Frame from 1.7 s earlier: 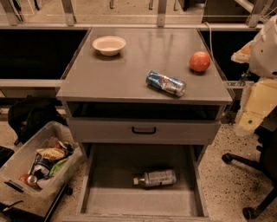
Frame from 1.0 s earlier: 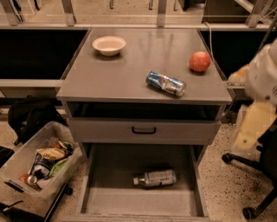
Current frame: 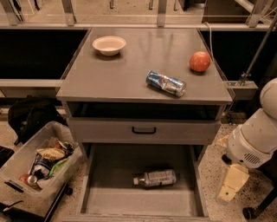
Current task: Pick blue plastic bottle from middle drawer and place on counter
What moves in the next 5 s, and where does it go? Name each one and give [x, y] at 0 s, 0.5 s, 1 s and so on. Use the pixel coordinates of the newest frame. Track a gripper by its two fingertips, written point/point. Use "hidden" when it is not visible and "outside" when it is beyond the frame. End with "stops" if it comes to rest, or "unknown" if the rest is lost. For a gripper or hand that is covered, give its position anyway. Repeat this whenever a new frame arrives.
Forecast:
robot gripper with yellow fingers: [221, 202]/[216, 142] [213, 210]/[209, 155] [205, 217]/[202, 169] [197, 220]/[195, 176] [187, 219]/[188, 173] [176, 216]/[181, 171] [170, 210]/[176, 165] [166, 204]/[171, 160] [161, 203]/[166, 160] [159, 202]/[164, 160] [156, 200]/[161, 160]

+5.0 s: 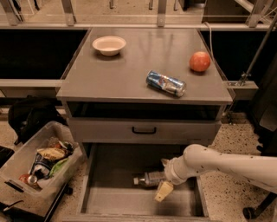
blue-labelled plastic bottle: [156, 178] [156, 178] [156, 178] [156, 178] [156, 178] [155, 178] [153, 179] [151, 180] stops
robot gripper with yellow fingers: [156, 200]/[161, 160] [156, 196]/[164, 155] [155, 192]/[167, 151] [158, 189]/[171, 150] [161, 187]/[174, 149] [162, 199]/[173, 162] [162, 207]/[173, 169] [159, 210]/[170, 170] [156, 212]/[166, 171] [154, 212]/[163, 170] [156, 209]/[164, 168]

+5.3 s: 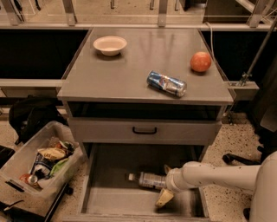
blue-labelled plastic bottle: [151, 181] [149, 181] [149, 181] [150, 183] [150, 182] [150, 181] [145, 180] [144, 165] [144, 158] [146, 145] [152, 114]
robot gripper with yellow fingers: [157, 206]/[165, 166] [155, 199]/[161, 172] [155, 193]/[160, 176] [156, 195]/[161, 177] [157, 196]/[162, 177] [158, 196]/[163, 176] [153, 196]/[159, 175] [153, 183]/[160, 160] [153, 177]/[160, 153] [154, 165]/[163, 140] [158, 136]/[170, 111]

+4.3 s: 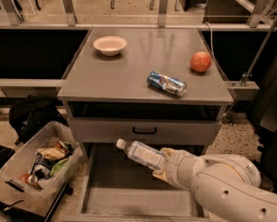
blue-labelled plastic bottle: [144, 155] [150, 124] [155, 93] [160, 68] [161, 54] [143, 35] [140, 27] [144, 24] [149, 20] [154, 19] [155, 24]
robot gripper with yellow fingers: [153, 174]/[161, 150] [157, 146]/[168, 121] [161, 117]/[175, 91] [164, 95]/[180, 67] [166, 84]/[183, 54] [150, 61]/[166, 34] [147, 52]/[162, 25] [151, 46]/[164, 20] [156, 38]/[166, 16] [160, 34]/[170, 15] [161, 38]/[171, 20]

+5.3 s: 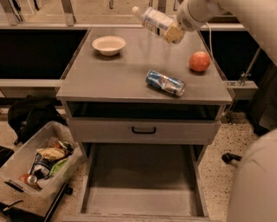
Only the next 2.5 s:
blue-labelled plastic bottle: [158, 24] [156, 45] [156, 52] [156, 52] [157, 51] [171, 58]
robot gripper with yellow fingers: [164, 39]/[174, 20] [162, 60]/[172, 42] [161, 67]/[172, 49] [161, 67]/[173, 49] [162, 66]/[173, 49] [158, 75]/[175, 44]

